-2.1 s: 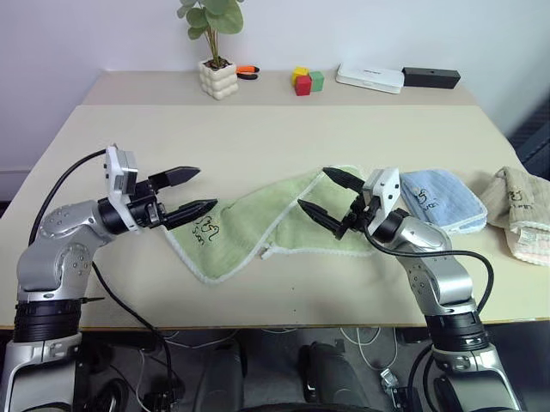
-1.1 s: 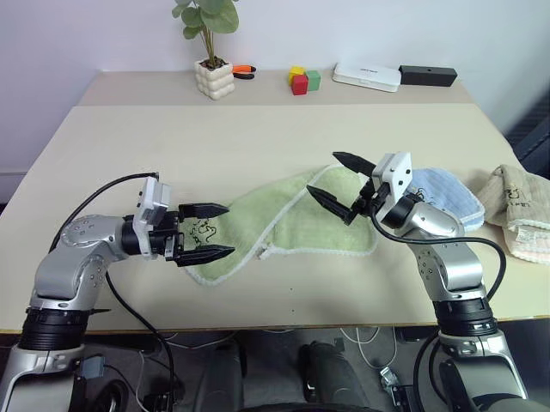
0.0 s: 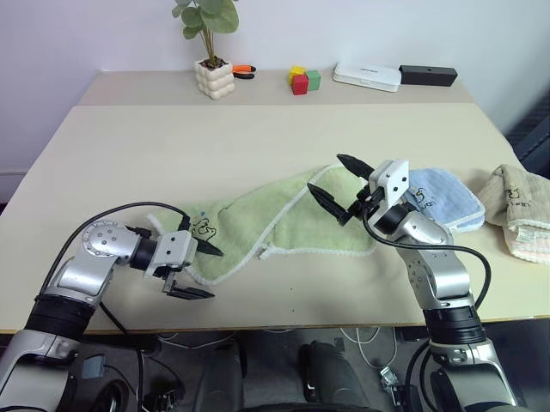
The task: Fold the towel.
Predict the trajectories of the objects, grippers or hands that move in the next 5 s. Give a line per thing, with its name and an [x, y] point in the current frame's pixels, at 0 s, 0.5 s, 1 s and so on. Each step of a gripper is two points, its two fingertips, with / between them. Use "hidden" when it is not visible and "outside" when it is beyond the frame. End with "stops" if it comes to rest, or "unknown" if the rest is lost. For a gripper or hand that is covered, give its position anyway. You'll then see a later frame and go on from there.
green towel: [266, 222] [269, 219] [270, 218] [268, 225] [267, 224] [267, 225] [267, 223] [267, 214] [260, 194] [252, 174] [261, 201]
left gripper: [223, 254]/[215, 295] [212, 246]/[211, 265] [198, 239]/[202, 247] [187, 267]/[193, 273] [187, 261]/[193, 267] [187, 267]/[193, 273] [183, 256]/[189, 262] [173, 223]/[179, 229] [162, 192]/[168, 197] [152, 161]/[158, 165] [155, 190]/[162, 194]
right gripper: [337, 154]/[307, 183] [343, 148]/[313, 176] [355, 144]/[325, 171] [374, 151]/[352, 181] [365, 161]/[357, 199] [347, 169]/[345, 192] [347, 181]/[350, 186] [356, 183]/[360, 189] [353, 183]/[356, 188] [350, 182]/[353, 188] [367, 210]/[369, 215]

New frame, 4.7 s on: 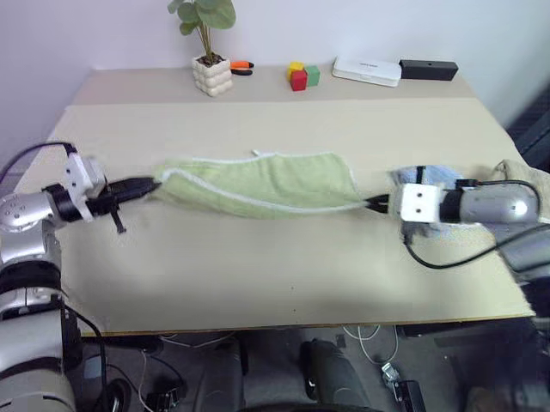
green towel: [258, 185] [264, 212] [270, 239] [261, 228] stops
left gripper: [156, 179]/[162, 183] [155, 197]/[162, 202] [155, 216]/[162, 221] [150, 205]/[157, 209] [158, 199]/[168, 209] [155, 182]/[164, 190] [149, 162]/[156, 165] [202, 170]/[207, 171] [202, 191]/[206, 192] [172, 198]/[176, 199] [164, 196]/[168, 199]
right gripper: [363, 200]/[364, 205] [370, 216]/[372, 222] [378, 232]/[379, 239] [362, 206]/[361, 212] [357, 203]/[354, 217] [342, 187]/[338, 199] [323, 167]/[318, 174] [312, 179]/[308, 182] [336, 193]/[331, 196] [361, 195]/[356, 197] [374, 192]/[364, 193]

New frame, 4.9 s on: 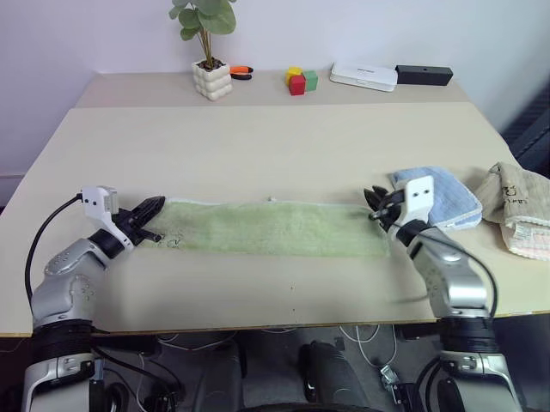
green towel: [260, 227] [260, 227] [260, 227] [260, 227] [260, 227] [259, 227] [271, 226] [282, 224] [265, 224] [254, 225] [253, 226]
left gripper: [161, 197]/[165, 197] [179, 196]/[180, 207] [197, 195]/[195, 217] [210, 195]/[206, 225] [205, 193]/[202, 224] [201, 192]/[199, 224] [200, 191]/[198, 223] [201, 190]/[200, 223] [200, 192]/[201, 225] [196, 197]/[198, 230] [195, 196]/[197, 229]
right gripper: [373, 186]/[363, 190] [376, 214]/[367, 207] [378, 242]/[370, 224] [379, 264]/[372, 237] [372, 259]/[364, 232] [367, 249]/[363, 232] [375, 237]/[374, 230] [371, 225]/[370, 219] [324, 222]/[321, 221] [294, 236]/[290, 238] [290, 232]/[271, 250]

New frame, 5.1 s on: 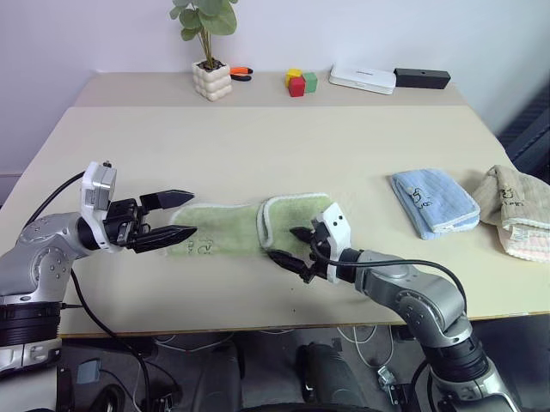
left gripper: [195, 196]/[198, 228] [197, 194]/[200, 227] [199, 195]/[201, 228] [200, 201]/[207, 229] [180, 206]/[186, 212] [158, 222]/[153, 203] [154, 250]/[148, 224] [170, 262]/[165, 235] [174, 258]/[169, 236] [166, 252]/[163, 238] [157, 249]/[158, 241]
right gripper: [290, 230]/[267, 252] [296, 200]/[287, 209] [292, 195]/[289, 199] [284, 199]/[281, 203] [272, 207]/[269, 211] [264, 198]/[261, 201] [306, 183]/[298, 198] [321, 182]/[310, 222] [320, 179]/[306, 223] [318, 177]/[303, 220] [322, 187]/[308, 229]

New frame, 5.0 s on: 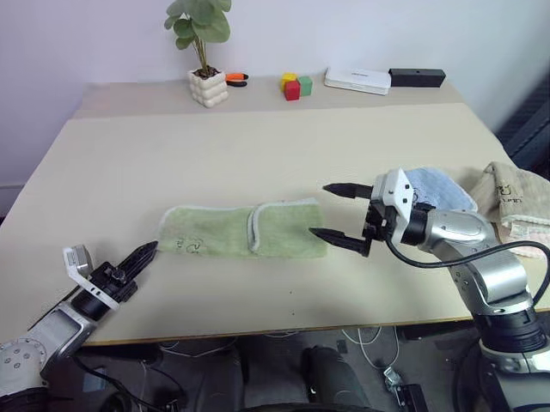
green towel: [245, 230] [268, 223] [283, 218] [287, 221] [290, 224] [290, 227] stops
left gripper: [157, 249]/[158, 241] [220, 211]/[223, 206] [273, 197]/[277, 194] [296, 213]/[301, 211] [319, 228]/[324, 227] [329, 233]/[344, 242] [302, 198]/[315, 211] [266, 184]/[270, 182] [274, 193]/[277, 191] [253, 196]/[256, 193] [250, 187]/[256, 185]
right gripper: [322, 187]/[308, 229] [337, 198]/[325, 241] [353, 202]/[342, 244] [370, 198]/[356, 242] [387, 195]/[370, 240] [384, 194]/[366, 239] [357, 174]/[338, 213] [296, 173]/[292, 176] [296, 204]/[292, 208] [308, 197]/[304, 201] [320, 183]/[310, 189]

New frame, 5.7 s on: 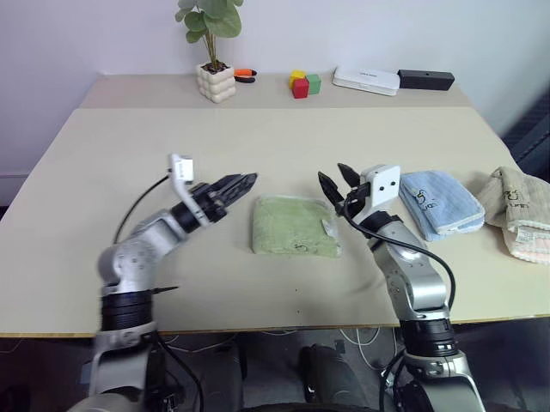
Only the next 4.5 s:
green towel: [295, 227] [290, 228] [290, 227] [290, 227] [288, 227] [289, 227] [290, 227] [300, 227] [308, 223] [277, 203]
left gripper: [246, 176]/[257, 174] [289, 190]/[293, 190] [273, 199]/[277, 199] [254, 201]/[259, 201] [236, 209]/[246, 206] [242, 222]/[249, 212] [248, 233]/[255, 215] [266, 230]/[277, 213] [278, 222]/[283, 218] [244, 193]/[247, 188]
right gripper: [338, 163]/[318, 172] [311, 188]/[306, 190] [308, 198]/[303, 201] [316, 189]/[305, 199] [319, 179]/[293, 205] [324, 183]/[300, 214] [328, 185]/[305, 220] [326, 182]/[303, 216] stops

